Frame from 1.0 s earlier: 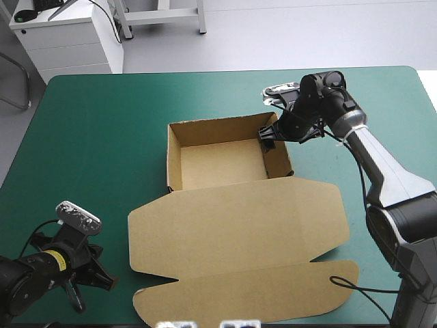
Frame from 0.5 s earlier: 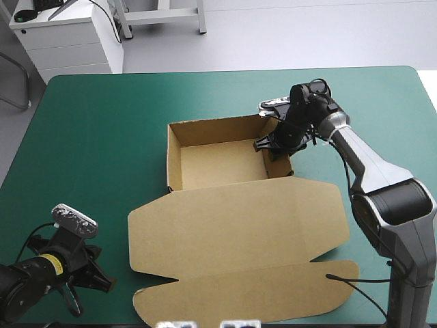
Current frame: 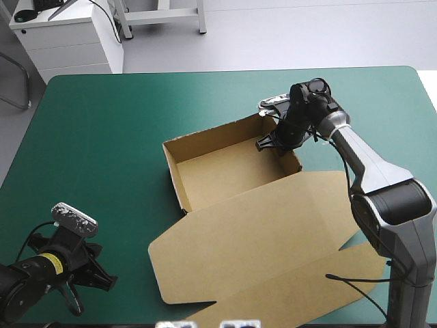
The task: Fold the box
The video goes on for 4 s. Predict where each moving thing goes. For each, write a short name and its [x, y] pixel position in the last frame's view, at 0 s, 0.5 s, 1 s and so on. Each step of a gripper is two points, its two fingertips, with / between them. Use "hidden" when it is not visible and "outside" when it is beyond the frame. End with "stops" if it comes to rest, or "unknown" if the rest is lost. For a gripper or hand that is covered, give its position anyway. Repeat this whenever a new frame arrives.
brown cardboard box with open lid: [260, 223] [308, 193] [350, 170] [367, 171] stops
left gripper: [57, 253]/[100, 276] [57, 253]/[100, 276] [57, 253]/[100, 276] [57, 253]/[100, 276] [57, 253]/[100, 276] [60, 254]/[102, 277] [65, 256]/[108, 280] [71, 259]/[113, 282] [74, 260]/[115, 284]
right gripper: [281, 156]/[285, 154] [348, 132]/[352, 131] [408, 118]/[412, 118] [426, 125]/[436, 127] [418, 123]/[436, 128] outside outside outside [347, 272]/[387, 251]

